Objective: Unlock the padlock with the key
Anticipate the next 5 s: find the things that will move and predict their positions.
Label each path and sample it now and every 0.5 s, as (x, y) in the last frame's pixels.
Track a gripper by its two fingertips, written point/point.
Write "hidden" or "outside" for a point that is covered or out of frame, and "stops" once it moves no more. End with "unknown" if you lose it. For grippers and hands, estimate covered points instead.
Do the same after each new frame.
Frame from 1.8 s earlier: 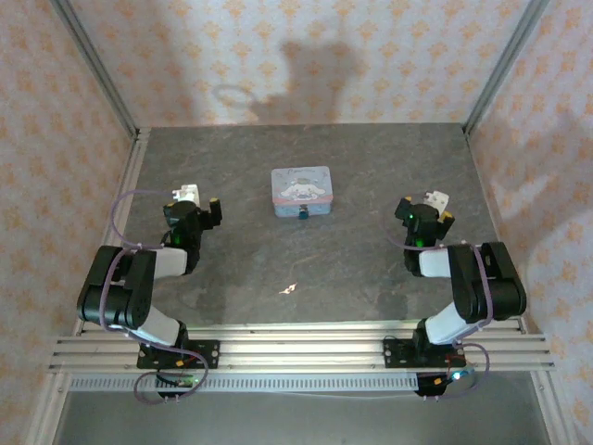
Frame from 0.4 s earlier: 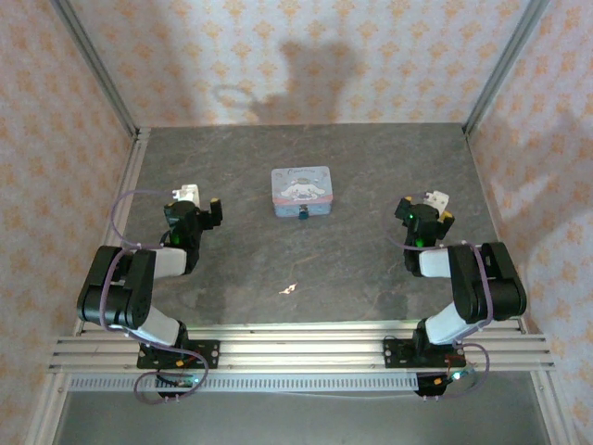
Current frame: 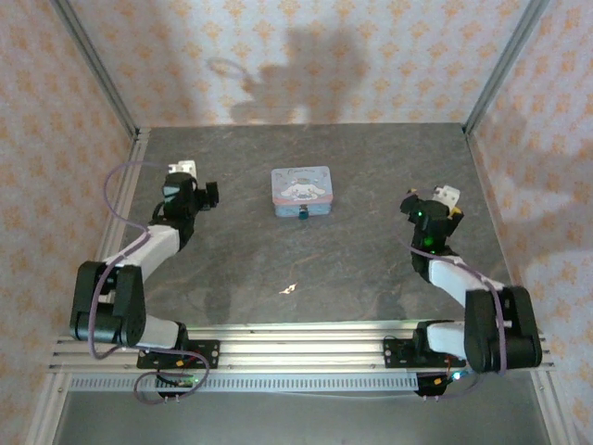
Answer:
robot's left gripper: (179, 187)/(209, 185) (226, 222)/(251, 228) (270, 275)/(282, 285) (285, 277)/(292, 284) (287, 279)/(294, 287) (287, 279)/(295, 288) (288, 283)/(295, 291) (288, 285)/(292, 291) (288, 287)/(290, 289) (287, 288)/(287, 288) (285, 286)/(285, 286)
robot's right gripper: (418, 193)/(449, 207) (385, 200)/(412, 213) (354, 245)/(378, 258) (352, 246)/(376, 260) (353, 246)/(377, 259) (353, 245)/(377, 259) (354, 243)/(378, 257) (355, 243)/(379, 258) (354, 244)/(378, 259) (352, 242)/(374, 258) (347, 241)/(368, 258)

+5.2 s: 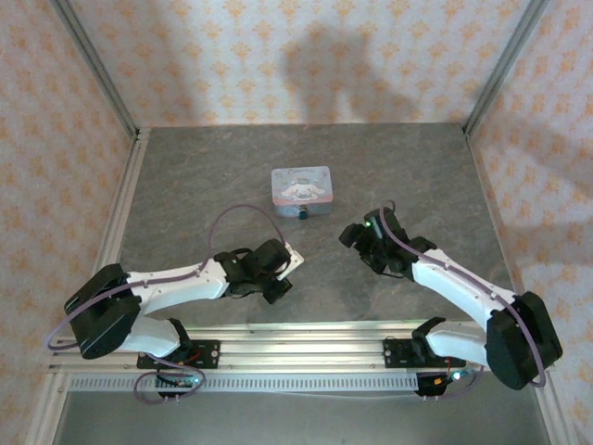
small silver keys: hidden hidden hidden hidden hidden hidden hidden (323, 235) (313, 226) (304, 221) (301, 219)
robot's left gripper: (285, 284)/(285, 284) (289, 276)/(289, 276) (304, 268)/(304, 269) (312, 264)/(312, 264) (313, 264)/(313, 264) (313, 264)/(313, 264) (313, 263)/(313, 263) (290, 233)/(304, 254) (271, 218)/(293, 231) (288, 210)/(297, 214) (297, 212)/(301, 215)
robot's right gripper: (345, 238)/(366, 256) (339, 233)/(357, 249) (326, 243)/(337, 254) (314, 243)/(322, 252) (315, 243)/(321, 250) (313, 247)/(318, 252) (313, 252)/(313, 252) (325, 235)/(325, 235) (317, 209)/(317, 209) (302, 207)/(302, 207) (299, 202)/(299, 202)

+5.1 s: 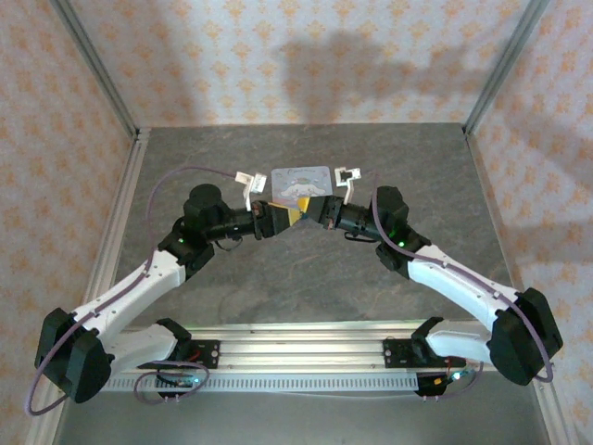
small silver keys: (300, 218) (300, 217) (301, 218) (303, 220) (300, 224) (297, 228) (295, 232) stops
robot's left gripper: (294, 211)/(299, 213) (292, 214)/(296, 216) (297, 219)/(300, 220) (300, 219)/(300, 219) (291, 226)/(291, 226) (290, 230)/(290, 230) (291, 231)/(291, 231) (277, 223)/(290, 232) (283, 225)/(290, 230) (291, 225)/(294, 228) (292, 228)/(292, 229)
robot's right gripper: (299, 202)/(299, 202) (300, 202)/(300, 202) (299, 201)/(299, 201) (299, 202)/(299, 202) (304, 205)/(313, 207) (299, 212)/(305, 214) (292, 217)/(292, 217) (298, 222)/(298, 222) (298, 226)/(298, 226) (292, 218)/(293, 218) (292, 217)/(293, 217)

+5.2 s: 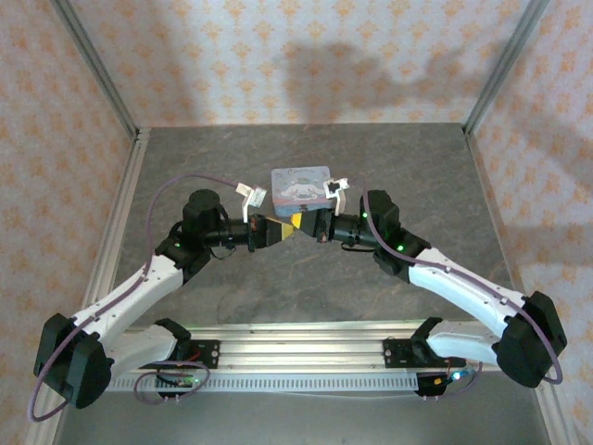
robot's left gripper: (291, 228)/(292, 229) (290, 228)/(292, 230) (290, 227)/(293, 230) (292, 227)/(292, 228) (287, 229)/(287, 229) (264, 237)/(265, 237) (255, 245)/(255, 246) (255, 250)/(255, 250) stops
robot's right gripper: (294, 217)/(294, 217) (297, 214)/(297, 214) (295, 215)/(295, 215) (294, 215)/(294, 215) (294, 213)/(305, 213) (306, 213)/(324, 217) (301, 223)/(319, 224) (295, 217)/(310, 217) stops

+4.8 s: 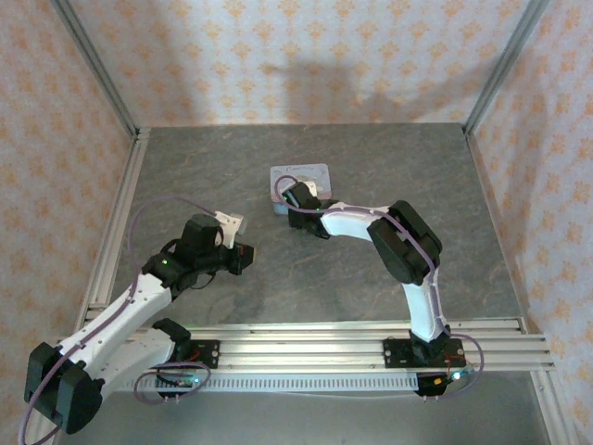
blue cartoon tin box: (300, 189) (300, 188) (300, 189) (301, 202) (299, 212) (298, 214) (298, 213) (298, 213) (298, 211) stops
robot's left gripper: (254, 252)/(254, 252) (254, 252)/(254, 252) (257, 252)/(257, 252) (263, 256)/(263, 256) (273, 270)/(273, 271) (282, 259)/(282, 259) (268, 254)/(268, 254) (263, 254)/(263, 254) stops
robot's right gripper: (295, 214)/(308, 213) (299, 213)/(304, 213) (297, 213)/(301, 213) (298, 228)/(302, 228) (296, 240)/(299, 240) (296, 240)/(297, 240) (291, 240)/(305, 240) (292, 240)/(307, 240) (288, 234)/(303, 236) (288, 233)/(300, 234) (292, 231)/(297, 232)

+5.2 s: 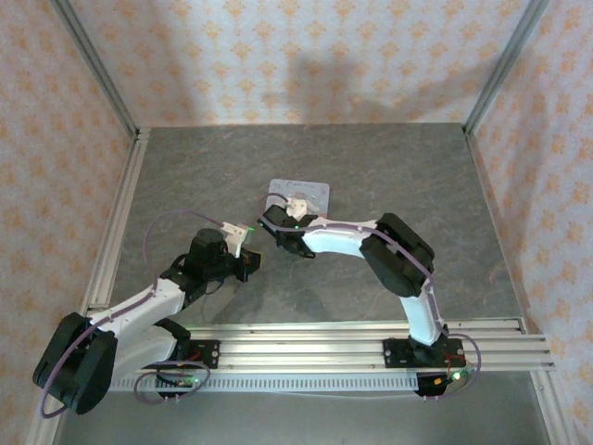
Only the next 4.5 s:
small silver keys: hidden (275, 262) (282, 248) (283, 244) (285, 241) stops
blue cartoon tin box: (297, 206) (295, 209) (296, 210) (296, 213) (297, 215) (298, 216) stops
robot's left gripper: (263, 256)/(263, 256) (273, 263)/(273, 263) (280, 252)/(280, 252) (278, 248)/(278, 248) (282, 245)/(282, 245) stops

